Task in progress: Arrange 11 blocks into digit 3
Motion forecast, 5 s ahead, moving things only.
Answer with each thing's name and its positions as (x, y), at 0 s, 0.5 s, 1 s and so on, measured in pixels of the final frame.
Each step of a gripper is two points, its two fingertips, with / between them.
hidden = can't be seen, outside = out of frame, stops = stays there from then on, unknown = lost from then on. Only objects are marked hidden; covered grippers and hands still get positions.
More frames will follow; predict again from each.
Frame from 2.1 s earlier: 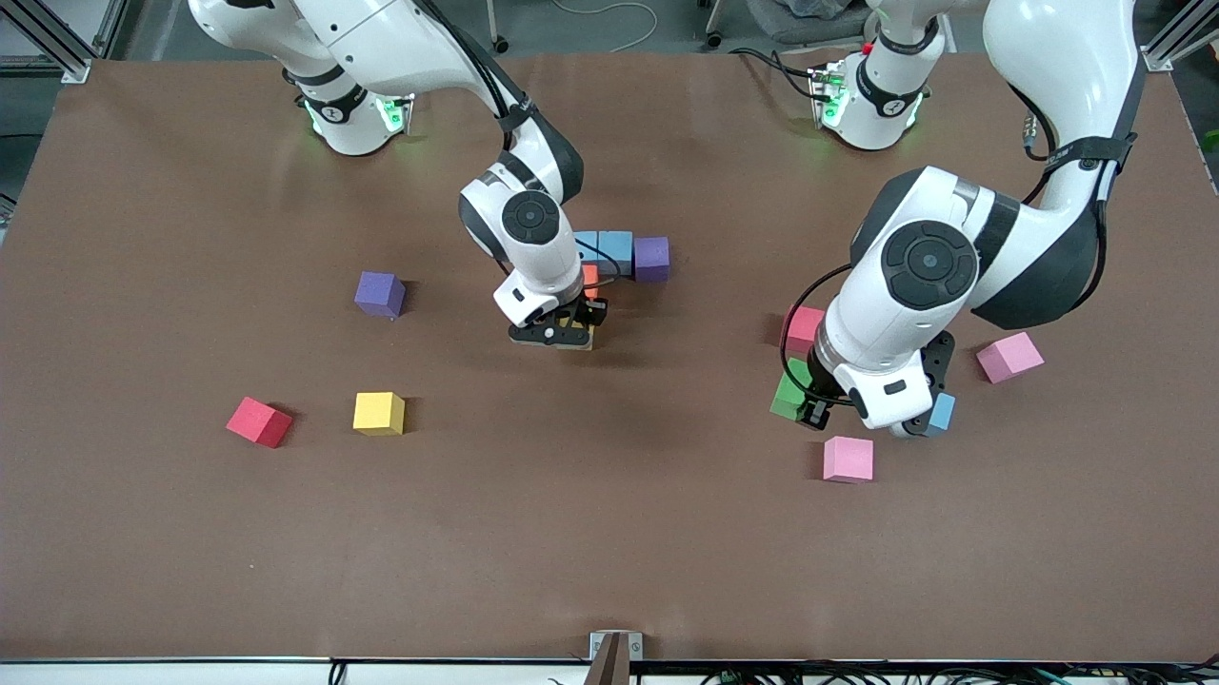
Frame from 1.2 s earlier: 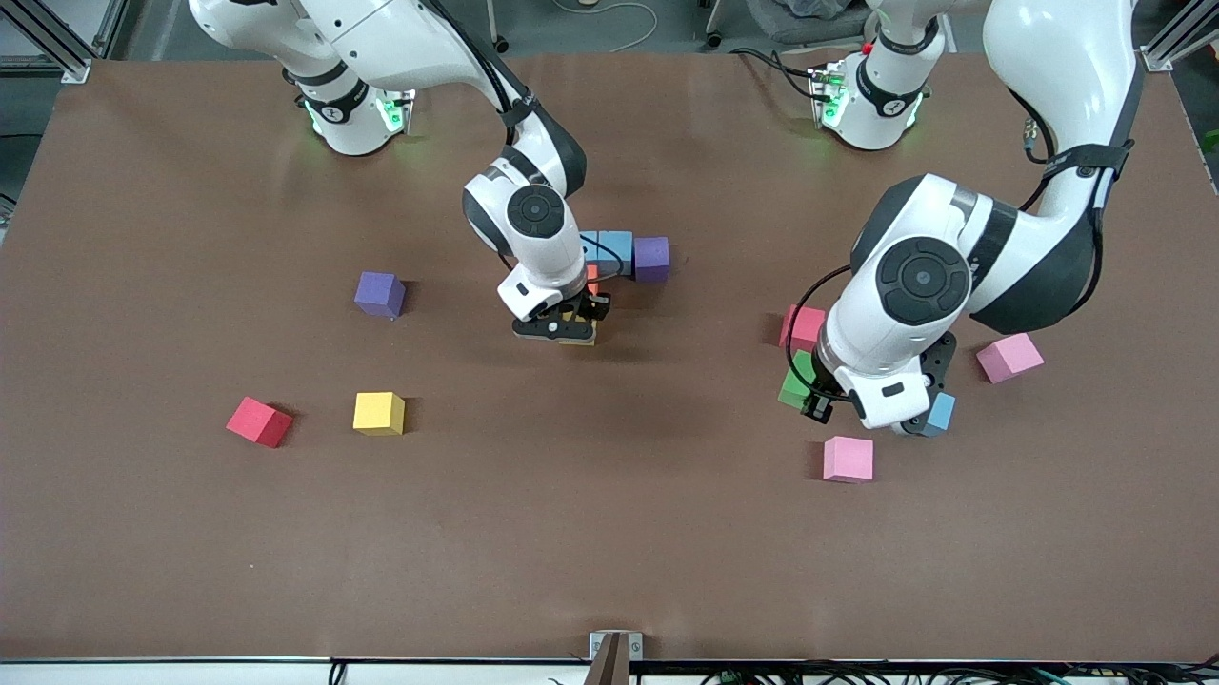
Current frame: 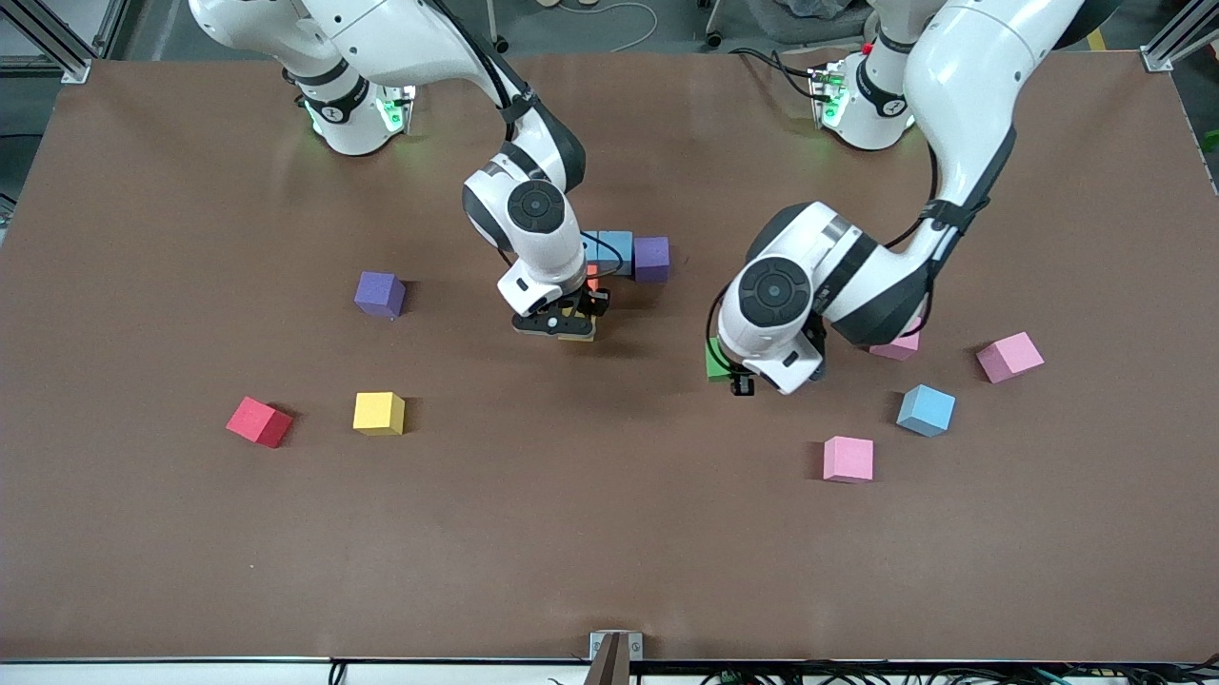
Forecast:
green block: (726, 360) (688, 350) (671, 347) (654, 340) (642, 330) (630, 319) (618, 309) (616, 311) (615, 315) stops
robot's left gripper: (737, 376)/(735, 344) (699, 363)/(695, 333) (680, 361)/(675, 332) (665, 352)/(660, 324) (649, 340)/(646, 313) (639, 332)/(637, 304) (625, 320)/(624, 294) (626, 323)/(626, 297) (621, 328)/(621, 302) (622, 335)/(622, 309) (621, 338)/(622, 312)
robot's right gripper: (562, 317)/(587, 319) (563, 316)/(588, 318) (563, 316)/(588, 318) (561, 316)/(590, 318) (552, 314)/(601, 318) (532, 320)/(582, 325) (435, 366)/(486, 374) (365, 394)/(417, 397) (342, 409)/(393, 414) (348, 411)/(397, 415) (361, 410)/(392, 413)

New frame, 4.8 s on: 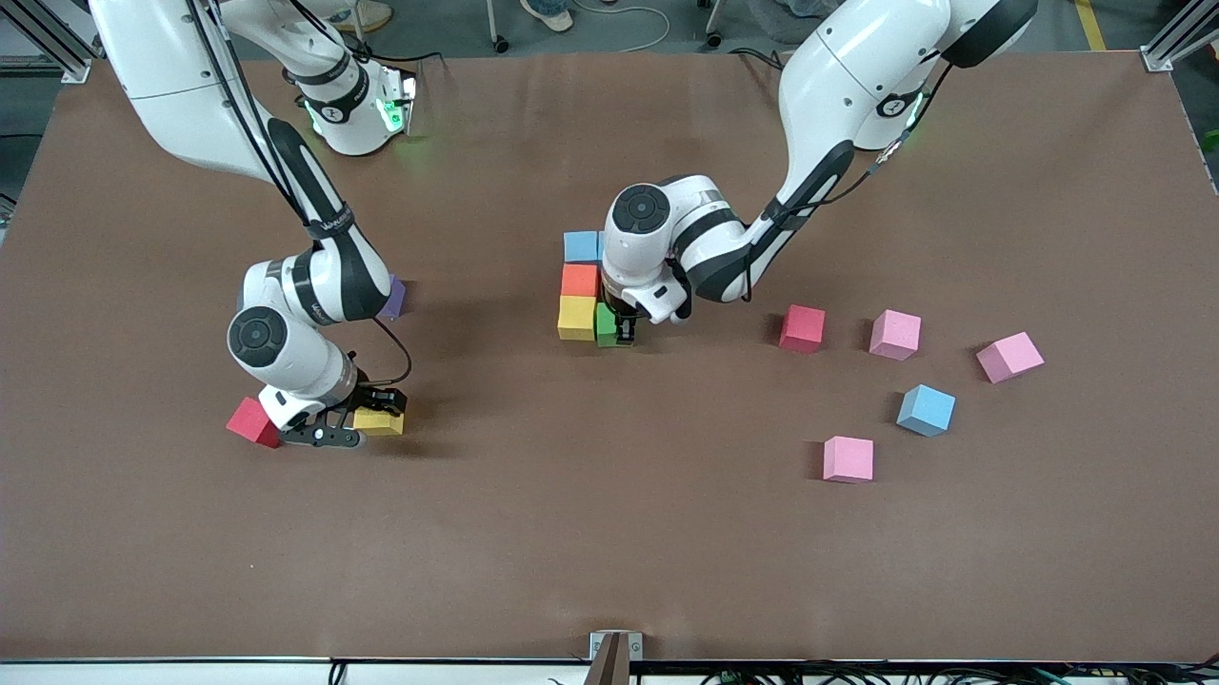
yellow block: (379, 413) (393, 410) (463, 393) (524, 381) (564, 369) (570, 361) (573, 354) stops
robot's left gripper: (621, 338)/(622, 312) (621, 345)/(621, 306) (642, 369)/(649, 321) (735, 401)/(761, 352) (829, 410)/(874, 364) (907, 394)/(957, 346) (944, 394)/(1004, 356) (930, 410)/(991, 383) (866, 424)/(921, 407) (807, 371)/(862, 363) (794, 343)/(846, 345)
robot's right gripper: (355, 409)/(395, 412) (374, 409)/(403, 410) (442, 388)/(471, 389) (509, 374)/(539, 374) (552, 363)/(581, 363) (552, 355)/(581, 358) (559, 347)/(587, 350) stops

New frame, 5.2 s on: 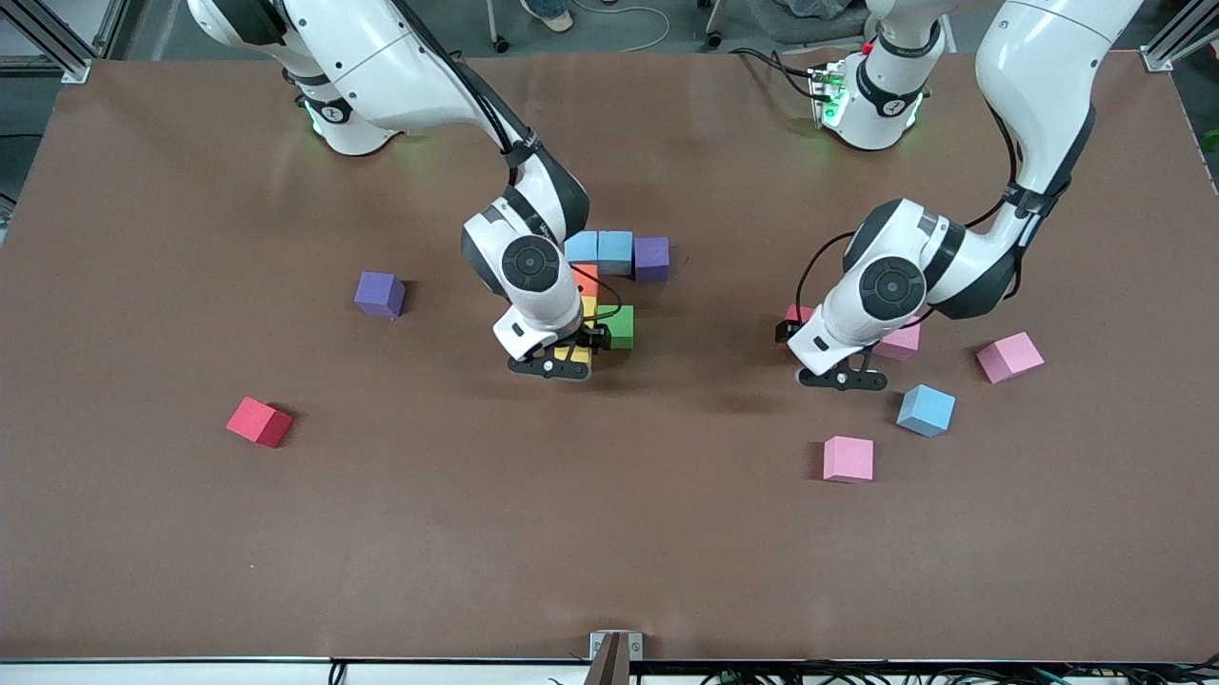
red block: (802, 329) (802, 329) (803, 333) (794, 337) (768, 326) (738, 322) (705, 332) (684, 330) (677, 330) (669, 330) (661, 328)
purple block: (379, 295) (379, 295) (379, 295) (379, 295) (379, 295) (379, 295) (379, 295) (380, 300) (405, 331) (474, 355) (527, 374)
robot's left gripper: (790, 342)/(841, 344) (783, 332)/(829, 336) (789, 338)/(820, 340) (787, 345)/(820, 338) (753, 334)/(776, 311) (737, 341)/(748, 311) (709, 351)/(708, 319) (691, 344)/(684, 315) (683, 344)/(679, 315) (672, 344)/(669, 316) (662, 345)/(660, 317)
robot's right gripper: (548, 345)/(593, 350) (546, 353)/(595, 358) (476, 368)/(526, 383) (385, 362)/(435, 374) (367, 308)/(418, 317) (342, 300)/(389, 306) (347, 294)/(393, 299) (358, 299)/(388, 301) (373, 329)/(402, 329) (457, 361)/(487, 360) (513, 376)/(543, 375)

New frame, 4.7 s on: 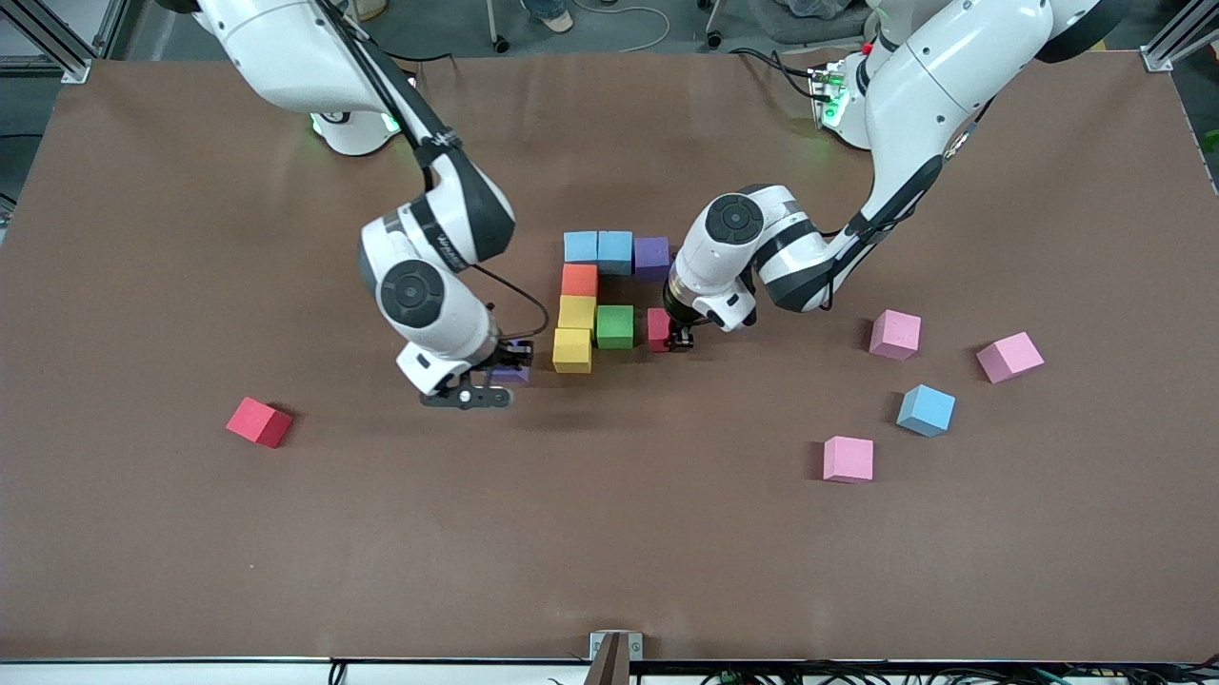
purple block: (509, 362) (539, 383) (563, 391) stops
robot's left gripper: (668, 344)/(667, 316) (661, 344)/(659, 316) (656, 341)/(655, 314) (653, 340)/(652, 312) (652, 339)/(651, 311) (653, 350)/(650, 305) (664, 369)/(659, 322) (671, 376)/(675, 327) (681, 389)/(699, 343) (731, 414)/(762, 373) (809, 440)/(851, 407)
robot's right gripper: (487, 365)/(518, 365) (519, 386)/(549, 386) (549, 394)/(578, 395) stops

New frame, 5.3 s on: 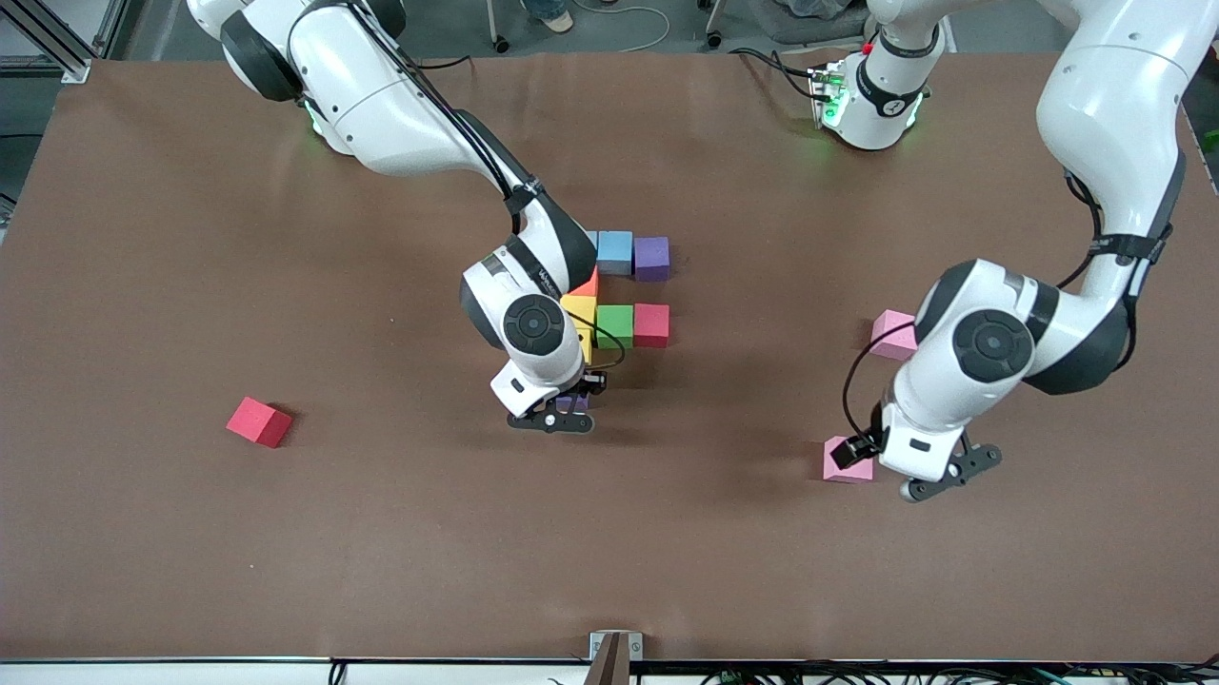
pink block: (848, 459) (848, 459) (848, 459) (848, 459) (848, 459) (847, 459) (846, 459) (842, 457) (807, 434) (735, 400) (675, 386)
robot's left gripper: (847, 462)/(896, 438) (865, 477)/(911, 465) (843, 472)/(889, 472) (840, 468)/(884, 473) (835, 466)/(878, 471) (834, 468)/(877, 473) (828, 468)/(867, 472) (834, 471)/(862, 470) (806, 447)/(832, 439) (734, 415)/(756, 397) (682, 410)/(691, 383)
robot's right gripper: (553, 391)/(582, 393) (549, 391)/(585, 393) (540, 389)/(591, 392) (535, 388)/(586, 391) (534, 387)/(585, 390) (538, 388)/(589, 390) (537, 386)/(590, 389) (430, 397)/(491, 392) (319, 393)/(382, 382) (184, 331)/(250, 318) (59, 279)/(136, 268)

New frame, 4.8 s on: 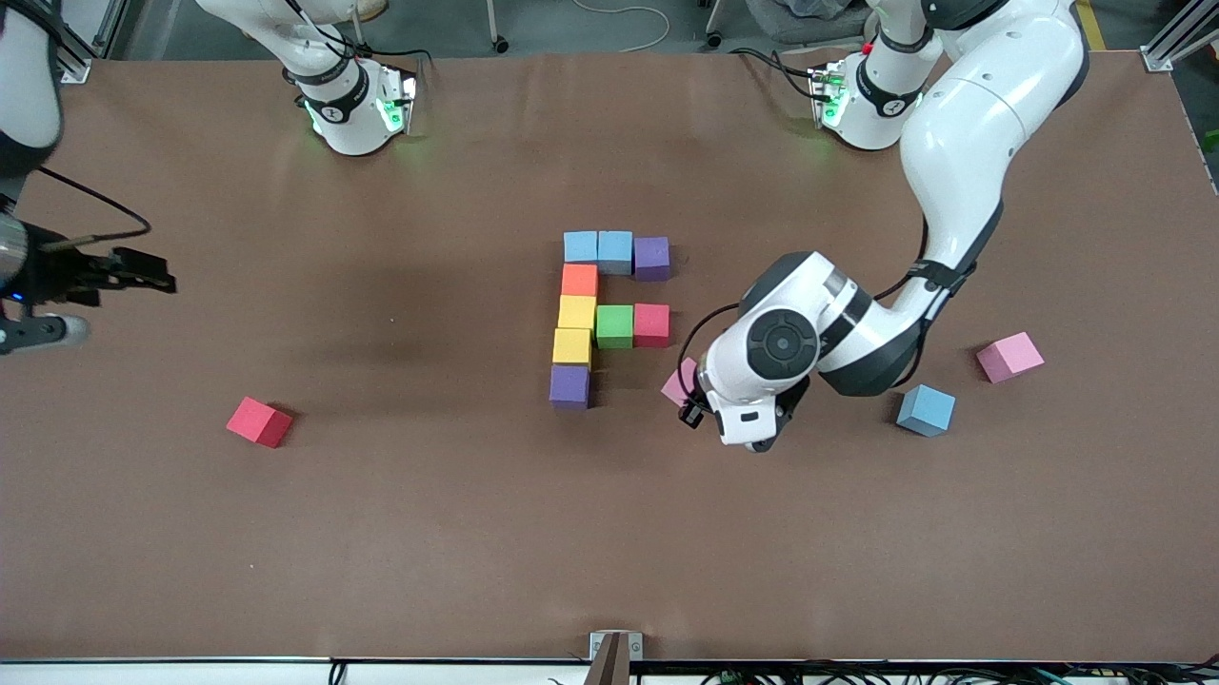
pink block: (686, 386) (662, 386) (646, 384) (633, 377) (630, 388) (610, 384) stops
robot's left gripper: (690, 405)/(705, 381) (671, 407)/(675, 379) (657, 397)/(657, 370) (645, 389)/(643, 363) (642, 401)/(638, 375) (620, 395)/(618, 370) stops
robot's right gripper: (100, 298)/(171, 285) (31, 272)/(112, 263) (22, 275)/(105, 267) (44, 277)/(126, 267) (60, 272)/(140, 260) (58, 263)/(138, 254) (48, 263)/(129, 255) (36, 257)/(117, 250) (43, 242)/(125, 233) (37, 229)/(120, 220) (33, 204)/(117, 195)

